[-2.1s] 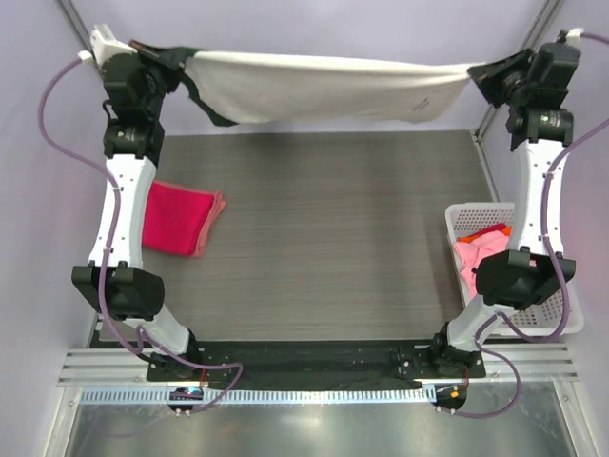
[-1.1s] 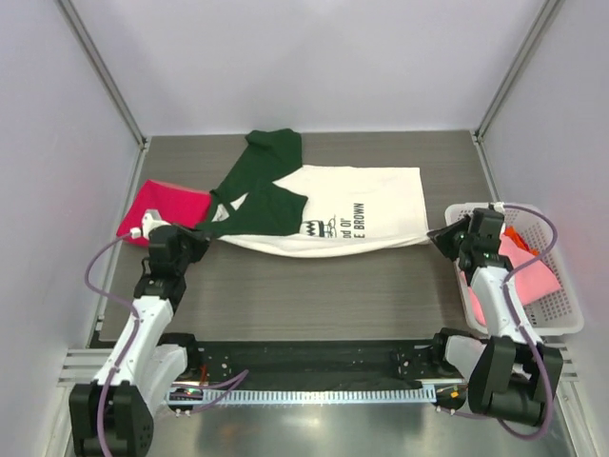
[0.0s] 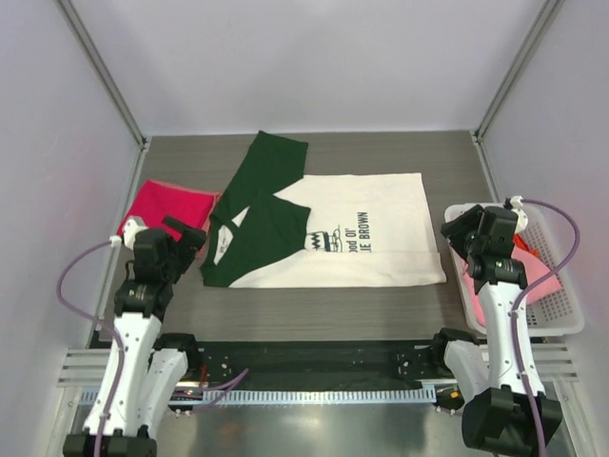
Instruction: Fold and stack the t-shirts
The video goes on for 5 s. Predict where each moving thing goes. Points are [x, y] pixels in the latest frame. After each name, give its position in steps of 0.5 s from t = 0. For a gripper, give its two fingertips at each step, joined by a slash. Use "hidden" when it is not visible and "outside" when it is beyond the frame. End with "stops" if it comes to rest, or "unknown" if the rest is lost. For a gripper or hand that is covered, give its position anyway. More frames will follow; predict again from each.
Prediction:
robot's left gripper: [184, 258]/[202, 231] [202, 200]/[223, 178] [224, 154]/[242, 133] [242, 156]/[261, 139] [248, 152]/[261, 139] [254, 149]/[262, 141] [257, 149]/[257, 149] [255, 157]/[255, 157] [253, 141]/[253, 141] [253, 133]/[253, 133] [245, 140]/[245, 140]
robot's right gripper: [444, 226]/[457, 240] [426, 187]/[443, 199] [410, 157]/[428, 168] [409, 170]/[426, 179] [410, 170]/[418, 175] [412, 170]/[416, 173] [413, 171]/[416, 172] [416, 178]/[416, 178] [421, 173]/[421, 173] [429, 173]/[429, 173] [428, 176]/[428, 176]

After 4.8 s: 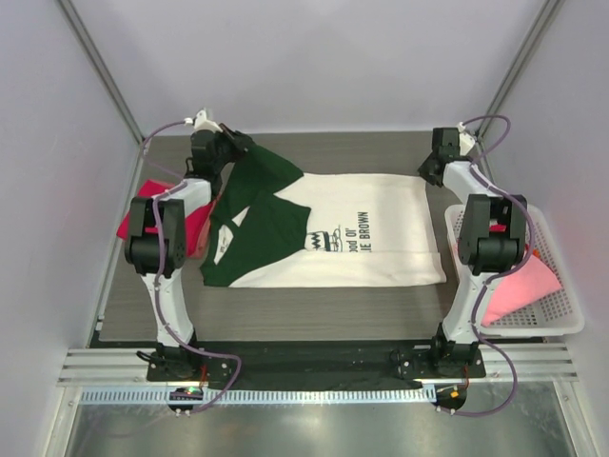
white and green t-shirt: [320, 225] [320, 226] [320, 227] [321, 233] [322, 240] [323, 242] stops
white laundry basket: [514, 268] [514, 268] [514, 268] [514, 268] [514, 268] [515, 271] [516, 275] [517, 280] stops
robot's left gripper: [249, 138]/[249, 138] [242, 144]/[242, 144] [237, 143]/[237, 143] [239, 170]/[239, 170] [236, 187]/[236, 187] [230, 199]/[231, 198] [232, 213]/[232, 213] [231, 248]/[243, 243] [221, 237]/[241, 225] [228, 220]/[245, 205] [224, 229]/[237, 215]
robot's right gripper: [426, 177]/[427, 177] [433, 182]/[433, 183] [432, 185]/[432, 185] [432, 189]/[432, 189] [439, 192]/[439, 192] [440, 203]/[440, 203] [443, 207]/[443, 207] [440, 197]/[452, 213] [356, 190]/[368, 196] [286, 201]/[295, 202] [269, 218]/[278, 220]

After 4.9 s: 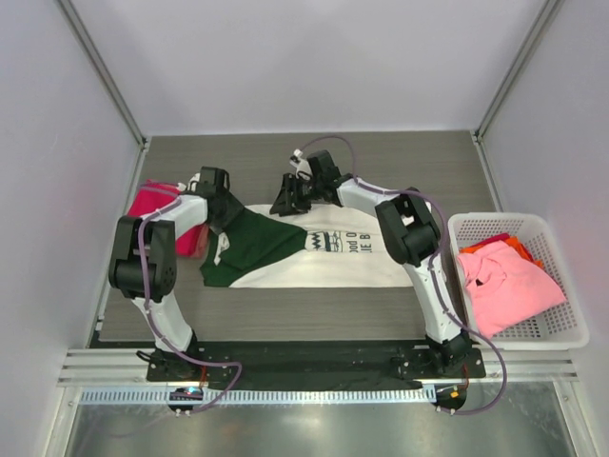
robot's left gripper: [227, 227]/[240, 213] [222, 230]/[235, 216] [222, 229]/[235, 216] [222, 229]/[235, 216] [221, 229]/[235, 216] [218, 231]/[232, 217] [248, 230]/[261, 217] [250, 227]/[261, 216] [248, 230]/[259, 218] stops
robot's right gripper: [270, 213]/[279, 215] [267, 226]/[275, 228] [268, 236]/[271, 236] [287, 252]/[288, 252] [297, 267]/[305, 267] [291, 252]/[303, 252] [267, 229]/[279, 227] [257, 243]/[267, 244] [265, 281]/[274, 279] [269, 299]/[278, 297] [247, 258]/[260, 253]

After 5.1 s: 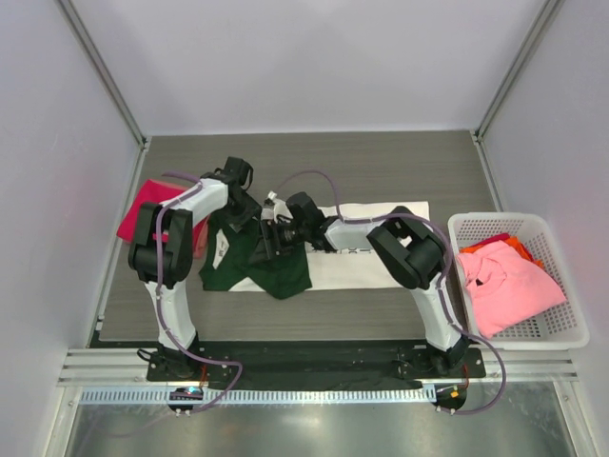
white and green t-shirt: [319, 248] [318, 248] [317, 249] [317, 249] [317, 249] [317, 249] [321, 241] [331, 257] [324, 263] stops
robot's left gripper: [246, 231]/[257, 220] [246, 231]/[257, 220] [246, 231]/[257, 220] [228, 228]/[249, 210] [230, 246]/[253, 225] [240, 255]/[263, 235] [257, 224]/[281, 207] [310, 193]/[337, 184] [297, 182]/[325, 174] [272, 216]/[301, 207] [267, 223]/[287, 214]
robot's right gripper: [249, 262]/[262, 259] [250, 283]/[259, 282] [237, 325]/[244, 320] [288, 271]/[298, 267] [402, 262]/[402, 262] [405, 274]/[405, 274] [387, 282]/[387, 282] [288, 315]/[289, 315] [335, 232]/[352, 235] [360, 208]/[378, 216] [345, 196]/[354, 200]

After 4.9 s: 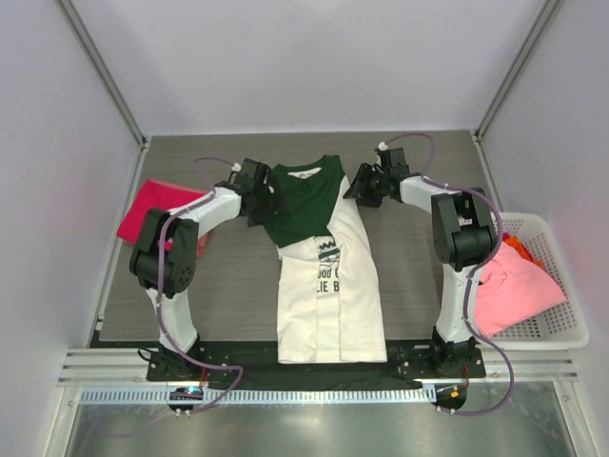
white and green t-shirt: [324, 263] [324, 256] [323, 244] [323, 244] [323, 244] [323, 244] [323, 244] [322, 240] [319, 215] [319, 206] [319, 202]
robot's left gripper: [266, 222]/[288, 212] [279, 194]/[292, 186] [259, 210]/[283, 195] [251, 255]/[276, 241] [263, 310]/[288, 302] [274, 333]/[293, 329] [285, 336]/[290, 335] [288, 333]/[289, 333] [283, 265]/[283, 265] [280, 220]/[280, 220] [273, 211]/[294, 198]
robot's right gripper: [345, 197]/[357, 203] [354, 186]/[355, 186] [360, 184]/[376, 195] [378, 245]/[399, 254] [370, 300]/[385, 305] [367, 328]/[386, 331] [373, 329]/[379, 330] [374, 321]/[374, 321] [377, 246]/[378, 247] [369, 206]/[370, 206] [357, 190]/[383, 200]

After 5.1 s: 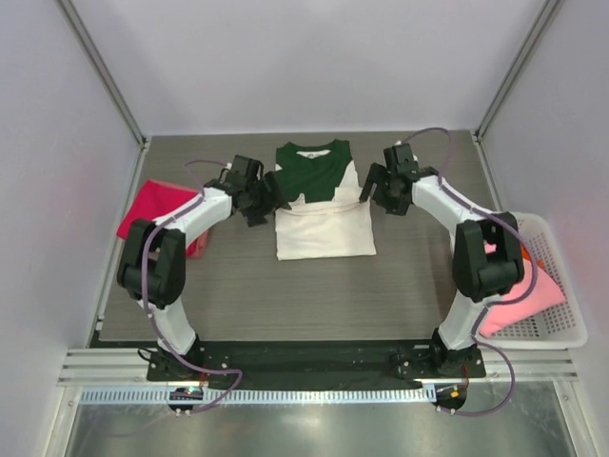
white and green t-shirt: [319, 201] [319, 201] [319, 201] [318, 202] [317, 209] [317, 223] [319, 228] [318, 225] [319, 215] stops
robot's left gripper: [269, 221]/[290, 208] [272, 266]/[283, 260] [277, 264]/[286, 258] [283, 257]/[284, 256] [278, 258]/[278, 258] [273, 258]/[273, 258] [276, 243]/[276, 242] [271, 203]/[272, 203] [268, 204]/[288, 187] [268, 218]/[287, 203] [286, 210]/[293, 205]
robot's right gripper: [361, 201]/[386, 211] [369, 252]/[382, 257] [367, 250]/[368, 250] [365, 251]/[366, 251] [368, 250]/[369, 250] [378, 246]/[378, 246] [379, 229]/[380, 229] [363, 188]/[364, 188] [349, 179]/[371, 190] [348, 194]/[366, 203] [345, 197]/[356, 201]

